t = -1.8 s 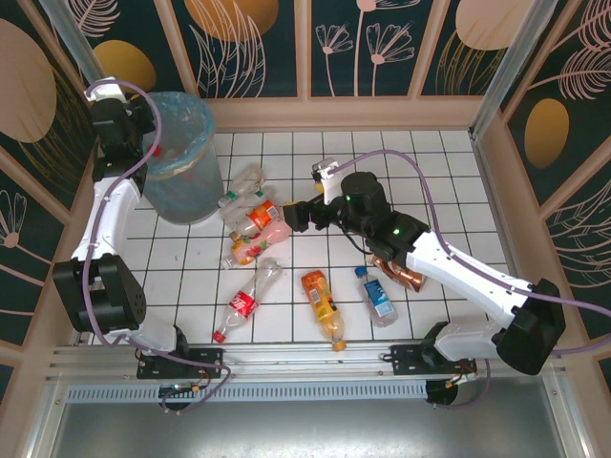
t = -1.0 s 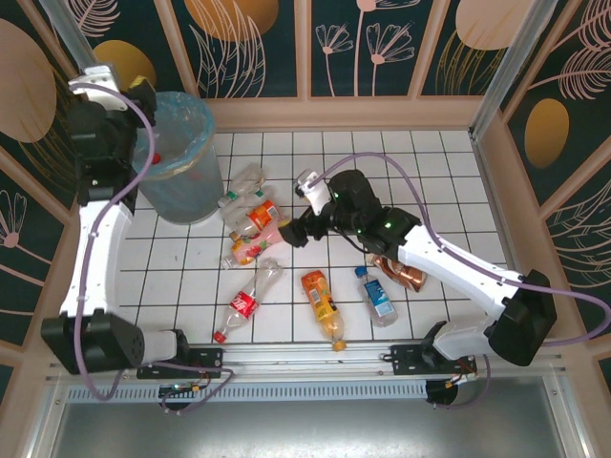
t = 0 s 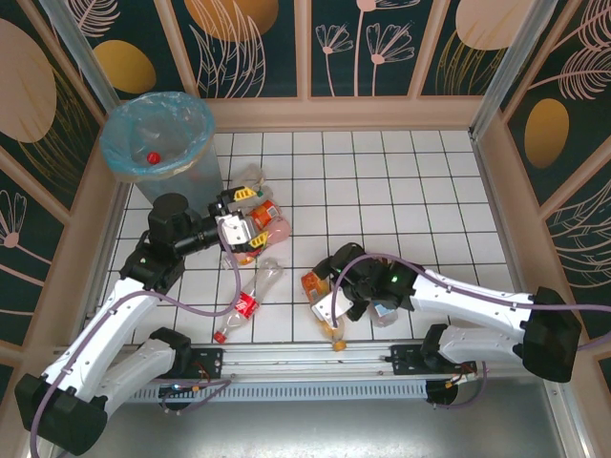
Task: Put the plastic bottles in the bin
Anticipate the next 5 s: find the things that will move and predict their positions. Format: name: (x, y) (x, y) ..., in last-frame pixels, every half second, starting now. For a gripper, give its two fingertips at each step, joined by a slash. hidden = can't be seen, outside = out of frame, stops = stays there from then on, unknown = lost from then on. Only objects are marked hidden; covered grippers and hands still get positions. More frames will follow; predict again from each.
orange-label bottle with orange cap: (323, 306) (311, 309) (300, 312) (290, 315) (285, 317) (284, 317) (287, 304) (300, 260) (310, 210) (307, 199) (302, 197)
robot's left gripper: (255, 195)/(266, 228) (257, 198)/(267, 232) (257, 199)/(267, 232) (256, 199)/(267, 232) (256, 199)/(266, 232) (255, 198)/(266, 230) (255, 198)/(266, 226) (227, 129)/(254, 154) (243, 92)/(262, 106) (282, 124)/(290, 137) (284, 141)/(289, 158)
robot's right gripper: (340, 304)/(318, 276) (333, 316)/(306, 294) (318, 317)/(291, 296) (302, 319)/(280, 299) (295, 321)/(277, 299) (297, 323)/(283, 298) (300, 317)/(292, 299) (311, 270)/(314, 251) (312, 223)/(316, 207) (310, 212)/(313, 196) (302, 211)/(305, 195)

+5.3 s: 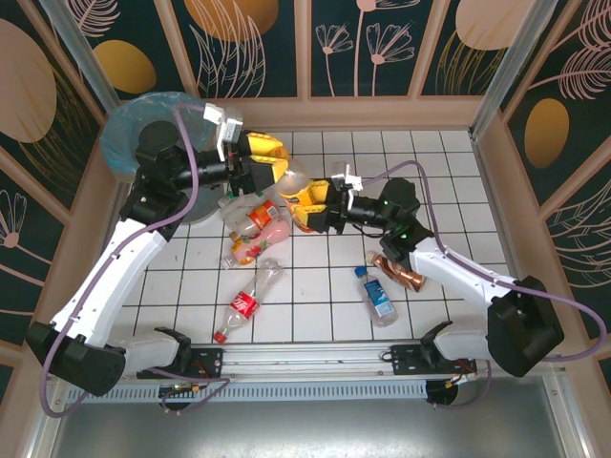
orange-label bottle with orange cap: (299, 196) (293, 193) (218, 148) (159, 118) (164, 140) (165, 141) (166, 145) (167, 149) (168, 153) stops
robot's left gripper: (282, 145)/(286, 162) (280, 146)/(282, 151) (185, 64)/(195, 64) (120, 80)/(129, 77) (145, 113)/(153, 111) (147, 113)/(155, 112) (137, 126)/(146, 125) (136, 141)/(157, 137) (141, 135)/(152, 133) (141, 116)/(150, 115) (163, 113)/(163, 113)
robot's right gripper: (297, 209)/(300, 193) (289, 215)/(296, 186) (281, 223)/(294, 186) (267, 241)/(278, 202) (267, 244)/(278, 205) (265, 248)/(275, 209) (262, 253)/(271, 214) stops

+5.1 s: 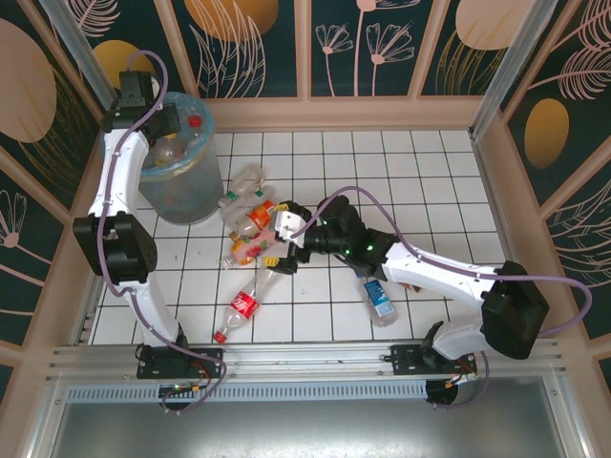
orange-label bottle with orange cap: (169, 155) (163, 161) (155, 167) (153, 169) hidden hidden hidden hidden hidden hidden hidden
clear cola bottle with red label: (249, 298) (249, 298) (249, 298) (249, 298) (249, 298) (244, 301) (264, 271) (284, 242) (305, 213) (303, 211) (300, 208)
robot's left gripper: (165, 122)/(165, 121) (162, 142)/(162, 142) (155, 143)/(159, 143) (132, 118)/(147, 115) (173, 148)/(187, 149) (174, 144)/(188, 146) (174, 144)/(189, 146) (192, 132)/(212, 139) (224, 124)/(241, 141) (258, 139)/(266, 161) (271, 150)/(273, 167)
robot's right gripper: (264, 257)/(272, 217) (265, 258)/(273, 219) (266, 258)/(275, 219) (257, 284)/(250, 246) (256, 299)/(240, 267) (264, 303)/(251, 281) (271, 300)/(262, 282) (304, 254)/(308, 235) (310, 238)/(315, 219) (307, 236)/(310, 217) (303, 230)/(306, 212)

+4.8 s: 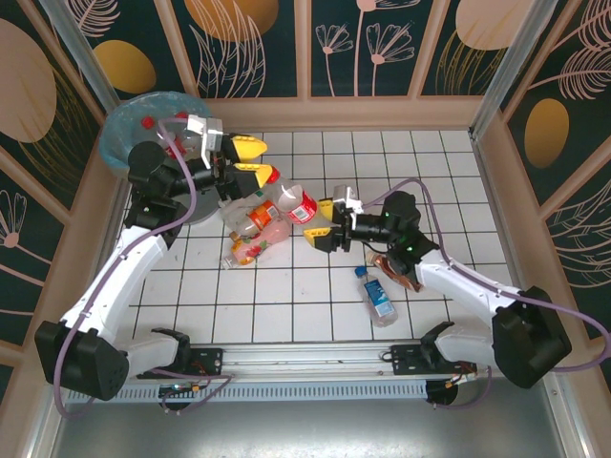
clear cola bottle with red label: (301, 208) (298, 207) (298, 206) (296, 202) (251, 177) (194, 147) (164, 140) (168, 150) stops
robot's left gripper: (266, 146)/(270, 167) (274, 153)/(276, 166) (277, 156)/(278, 165) (277, 156)/(277, 158) (240, 103)/(243, 104) (118, 45)/(126, 43) (137, 98)/(144, 96) (163, 137)/(169, 136) (150, 130)/(176, 127) (170, 117)/(193, 123) (227, 176)/(244, 200)
robot's right gripper: (304, 231)/(307, 213) (301, 230)/(304, 212) (301, 228)/(304, 211) (300, 227)/(302, 209) (301, 217)/(316, 184) (293, 232)/(307, 196) (286, 248)/(296, 212) (278, 254)/(287, 218) (275, 252)/(284, 216) (270, 254)/(270, 218) (271, 264)/(264, 233)

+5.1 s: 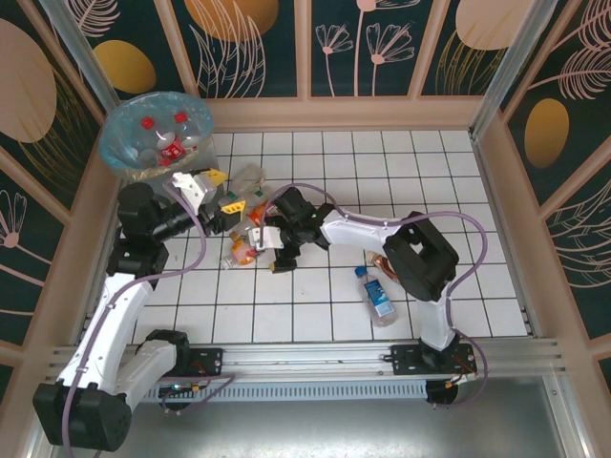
pink bottle with white cap: (259, 243) (259, 243) (259, 243) (259, 246) (270, 248) (285, 203) (274, 204) (267, 206) (266, 206) (235, 167) (184, 123)
robot's left gripper: (227, 176)/(244, 200) (225, 172)/(243, 196) (225, 172)/(243, 196) (224, 172)/(242, 196) (216, 156)/(236, 177) (223, 132)/(237, 147) (239, 155)/(246, 178) (244, 166)/(247, 185) (251, 179)/(251, 186) (233, 141)/(237, 146) (132, 70)/(142, 68)
robot's right gripper: (272, 265)/(265, 234) (269, 257)/(262, 230) (267, 256)/(260, 230) (270, 254)/(264, 235) (284, 259)/(283, 243) (288, 222)/(291, 204) (279, 222)/(279, 204) (267, 227)/(265, 209) (265, 230)/(263, 213) (264, 224)/(271, 188) (265, 226)/(276, 190)

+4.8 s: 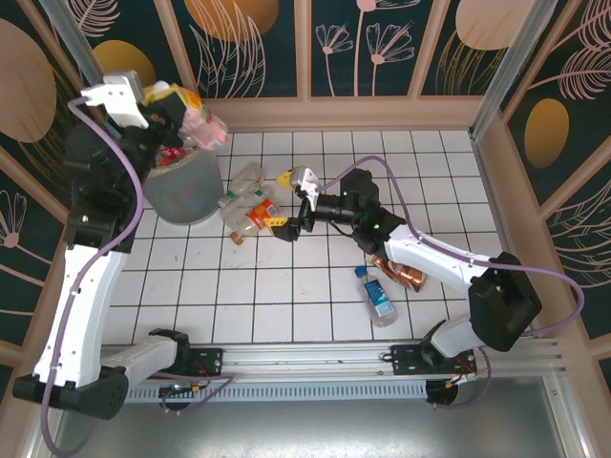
pink bottle with white cap: (195, 118) (168, 130) (172, 141) (172, 143) (163, 145) (162, 150) (162, 150) hidden (162, 150) stops
blue-label water bottle: (377, 298) (377, 298) (377, 298) (377, 298) (377, 298) (377, 298) (377, 298) (376, 298) (374, 299) (368, 298) (340, 266)
robot's left gripper: (162, 87)/(172, 87) (137, 87)/(145, 85) (163, 125)/(170, 123) (160, 128)/(177, 125) (131, 69)/(146, 66) (139, 102)/(147, 100) (155, 113)/(163, 111) (256, 153)/(271, 166) (293, 206)/(298, 231) (287, 179)/(299, 197) (271, 123)/(288, 128)
robot's right gripper: (265, 219)/(277, 184) (267, 233)/(277, 197) (270, 237)/(281, 202) (270, 238)/(281, 202) (268, 243)/(278, 208) (269, 241)/(281, 207) (307, 196)/(338, 187) (352, 252)/(381, 253) (358, 292)/(386, 294) (355, 294)/(375, 295) (310, 238)/(327, 233)

